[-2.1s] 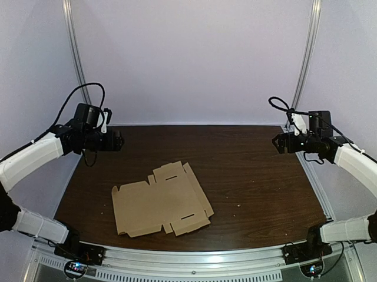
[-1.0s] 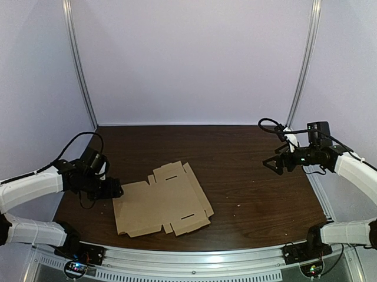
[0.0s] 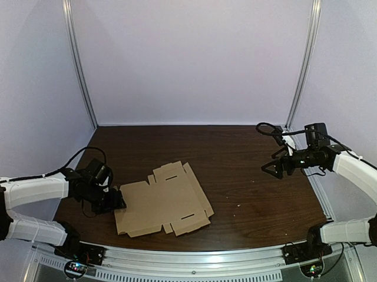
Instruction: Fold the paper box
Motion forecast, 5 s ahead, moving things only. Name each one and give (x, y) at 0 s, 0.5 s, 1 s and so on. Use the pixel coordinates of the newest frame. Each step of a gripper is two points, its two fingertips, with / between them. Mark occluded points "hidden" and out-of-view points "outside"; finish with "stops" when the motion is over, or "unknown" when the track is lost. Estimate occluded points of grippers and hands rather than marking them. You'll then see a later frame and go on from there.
brown cardboard box: (162, 202) (179, 199) (196, 195) (200, 194) (200, 194) (199, 196) (199, 196) (199, 196) (200, 196) (204, 197) (206, 198)
left gripper: (126, 207)/(124, 204) (145, 213)/(143, 209) (159, 211)/(162, 207) (166, 194)/(178, 182) (170, 196)/(180, 187) (180, 218)/(183, 213) (178, 190)/(182, 186) (175, 182)/(178, 178) (178, 185)/(181, 181) (180, 186)/(181, 179) (183, 187)/(185, 181)
right gripper: (262, 169)/(272, 156) (256, 174)/(265, 162) (254, 177)/(263, 166) (254, 177)/(263, 166) (254, 177)/(263, 166) (252, 180)/(262, 168) stops

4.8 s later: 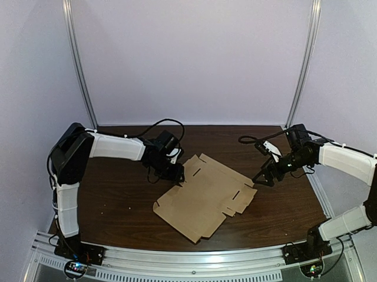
brown cardboard box: (204, 198) (208, 199) (209, 212) (208, 218) (208, 220) (208, 221) (209, 222) (210, 222) (210, 222) (212, 224) (214, 225)
left gripper: (181, 186)/(184, 180) (185, 187)/(186, 181) (185, 200)/(187, 192) (185, 205)/(187, 197) (185, 206)/(187, 197) (185, 207)/(186, 199) (186, 209)/(189, 200) (183, 199)/(187, 193) (184, 190)/(188, 186) (190, 190)/(193, 187) (188, 194)/(192, 191)
right gripper: (252, 181)/(260, 168) (252, 181)/(260, 169) (251, 182)/(259, 169) (244, 191)/(246, 185) (239, 198)/(238, 195) (238, 199)/(237, 197) (238, 197)/(236, 195) (237, 193)/(236, 191) (238, 194)/(236, 191) (242, 198)/(241, 195) (241, 198)/(239, 196)

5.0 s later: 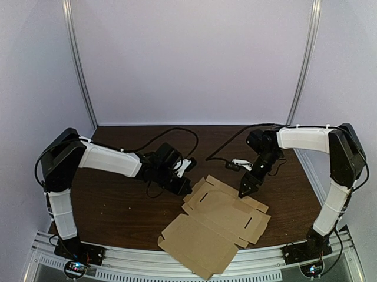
brown cardboard box: (214, 226) (215, 228) (217, 224) (222, 220) (227, 216) (233, 215) (233, 217) (231, 219) (227, 221) (217, 216) (208, 211)
left gripper: (188, 194)/(192, 191) (189, 196)/(192, 193) (190, 192)/(193, 189) (193, 190)/(195, 187) (178, 183)/(180, 180) (184, 187)/(186, 184) (190, 192)/(192, 189) (188, 194)/(190, 190) (186, 194)/(188, 190) (189, 181)/(190, 178) (191, 169)/(192, 165)
right gripper: (240, 198)/(239, 196) (241, 193)/(239, 191) (241, 193)/(240, 190) (241, 185)/(239, 183) (236, 183)/(234, 181) (236, 188)/(234, 186) (236, 190)/(233, 189) (234, 189)/(231, 187) (232, 188)/(229, 186) (229, 184)/(227, 182) (226, 180)/(224, 178)

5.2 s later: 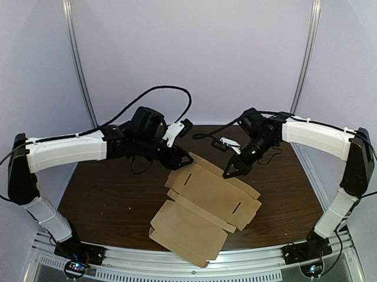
brown cardboard box: (203, 209) (203, 207) (201, 199) (200, 186) (201, 186) (199, 186) (200, 188) (202, 191) (203, 193) stops
left gripper: (192, 163)/(193, 159) (197, 155)/(199, 152) (205, 149)/(206, 146) (202, 134)/(203, 130) (207, 132)/(208, 129) (212, 141)/(213, 138) (205, 144)/(207, 141) (198, 147)/(200, 143) (195, 148)/(197, 144) (201, 151)/(203, 147) (207, 154)/(209, 150)
right gripper: (224, 179)/(223, 176) (226, 176)/(224, 173) (228, 168)/(226, 165) (229, 157)/(227, 154) (231, 156)/(229, 153) (230, 155)/(228, 152) (231, 158)/(229, 155) (232, 160)/(230, 157) (232, 163)/(231, 160) (233, 164)/(232, 161) (236, 167)/(234, 164)

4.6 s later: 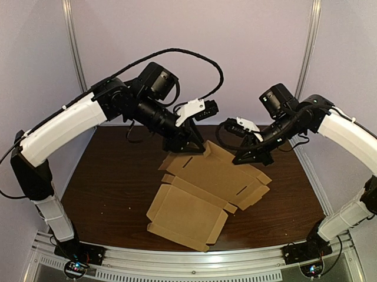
brown cardboard box: (204, 194) (206, 195) (206, 193) (206, 192) (206, 192) (207, 192) (207, 192) (207, 190) (207, 190) stops
left gripper: (203, 153)/(205, 149) (209, 154)/(211, 150) (204, 152)/(206, 149) (200, 151)/(202, 147) (199, 151)/(201, 147) (199, 151)/(201, 147) (199, 151)/(201, 147) (198, 149)/(200, 145) (181, 151)/(176, 140) (169, 156)/(163, 145) (173, 159)/(173, 156)
right gripper: (234, 164)/(232, 162) (237, 167)/(235, 164) (250, 165)/(248, 160) (263, 162)/(262, 156) (263, 162)/(263, 156) (260, 163)/(259, 158) (257, 164)/(256, 160) (256, 164)/(254, 161) (254, 165)/(252, 162) (253, 165)/(251, 162) (253, 161)/(252, 154)

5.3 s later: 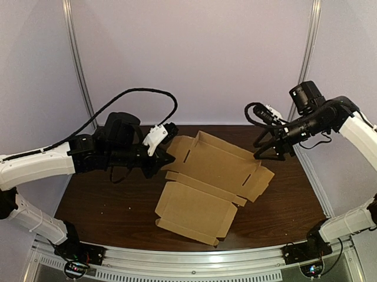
brown cardboard box: (210, 187) (212, 188) (217, 192) (221, 200) (222, 210) (220, 203) (214, 195) (213, 193) (213, 192) stops
left gripper: (174, 160)/(175, 158) (176, 162)/(176, 159) (171, 165)/(167, 157) (159, 172)/(156, 165) (164, 182)/(163, 178) (178, 185)/(178, 180) (182, 180)/(182, 176) (186, 180)/(185, 177) (189, 182)/(187, 179) (187, 183)/(182, 177) (188, 186)/(184, 182)
right gripper: (254, 157)/(254, 145) (244, 154)/(243, 145) (242, 158)/(241, 153) (239, 164)/(237, 161) (235, 177)/(233, 174) (232, 181)/(229, 178) (227, 187)/(225, 184) (226, 190)/(224, 187) stops

